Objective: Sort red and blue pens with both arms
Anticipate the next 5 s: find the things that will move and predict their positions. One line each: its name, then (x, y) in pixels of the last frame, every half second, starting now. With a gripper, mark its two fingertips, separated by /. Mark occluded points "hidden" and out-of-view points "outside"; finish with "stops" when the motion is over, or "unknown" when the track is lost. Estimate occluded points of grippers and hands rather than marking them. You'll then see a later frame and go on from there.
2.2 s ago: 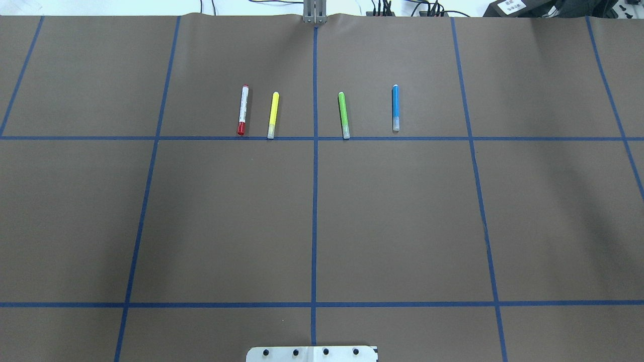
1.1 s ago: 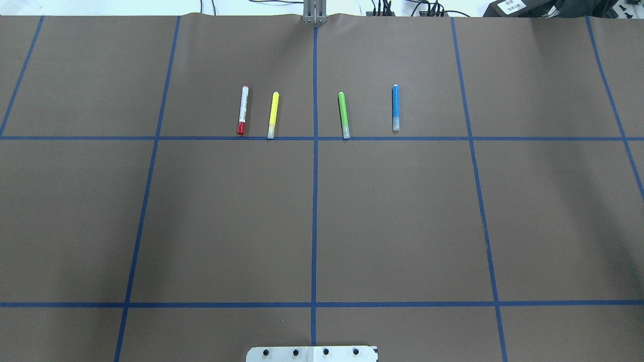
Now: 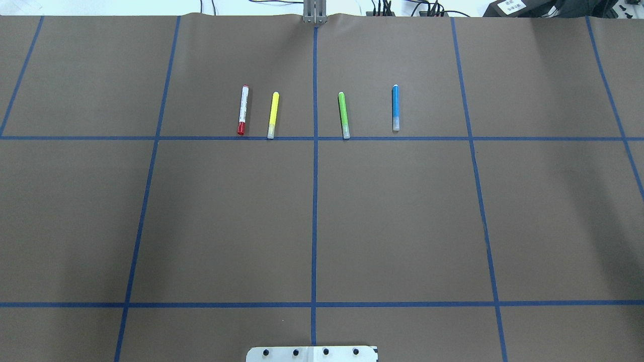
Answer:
robot's left gripper: outside outside outside/(27, 87) (96, 88)/(133, 91) (171, 87)/(205, 91) (203, 86)/(236, 91) (215, 87)/(246, 92) (226, 92)/(252, 94) (230, 94)/(251, 96) (233, 96)/(250, 98) (240, 97)/(246, 98)

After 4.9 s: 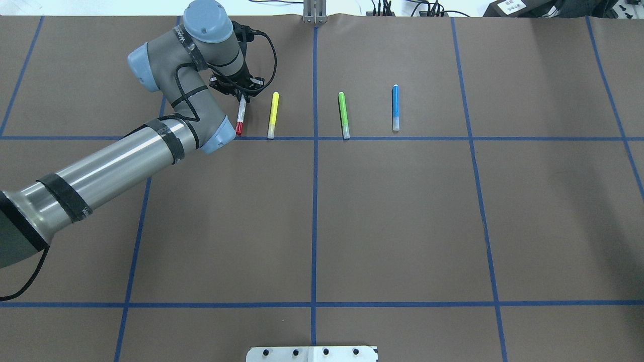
white pen with red cap: (242, 111) (246, 106) (250, 96) (191, 97) (124, 102) (18, 126) hidden hidden hidden hidden hidden
robot's left gripper: (239, 97)/(247, 98) (244, 92)/(250, 92) (253, 78)/(259, 78) (215, 74)/(222, 74) (127, 74)/(134, 73) (4, 94)/(11, 92) outside outside outside outside outside

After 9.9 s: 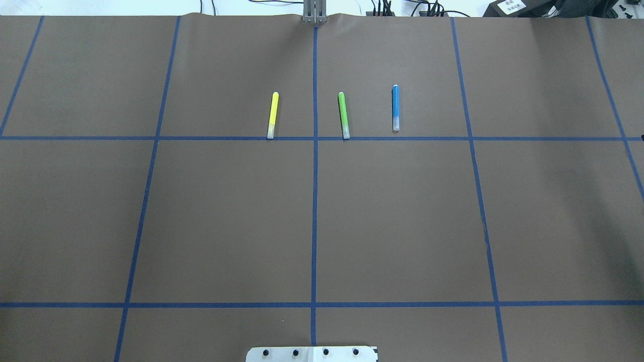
blue pen: (395, 108) (395, 108) (395, 108) (395, 108) (395, 108) (395, 108) (395, 108) (395, 108) (397, 107) (399, 101) (440, 99)
robot's right gripper: (639, 143)/outside (628, 141)/outside (594, 131)/(628, 127) (504, 109)/(539, 111) (425, 94)/(459, 98) (390, 85)/(422, 90) (383, 90)/(410, 94) (384, 95)/(406, 99) (389, 98)/(400, 100) (394, 92)/(400, 93) (429, 84)/(435, 85)

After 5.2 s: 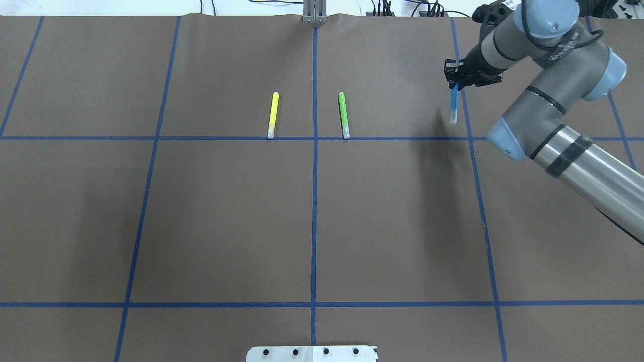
blue pen: (454, 99) (542, 116) hidden hidden hidden hidden hidden hidden hidden hidden hidden
robot's right gripper: (448, 87)/(454, 88) (531, 103)/(538, 104) outside outside outside outside outside outside outside outside outside

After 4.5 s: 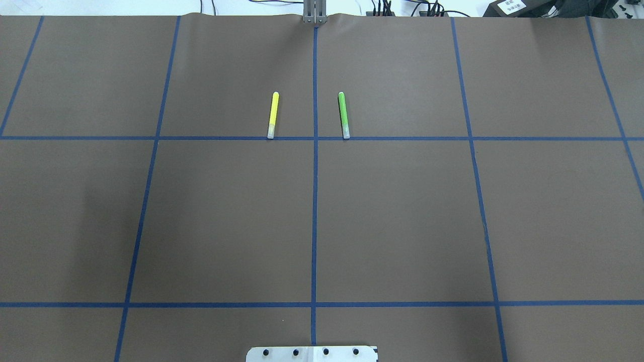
robot's right gripper: outside outside outside outside outside outside outside outside (637, 99)/outside (628, 117)/outside (629, 121)/outside

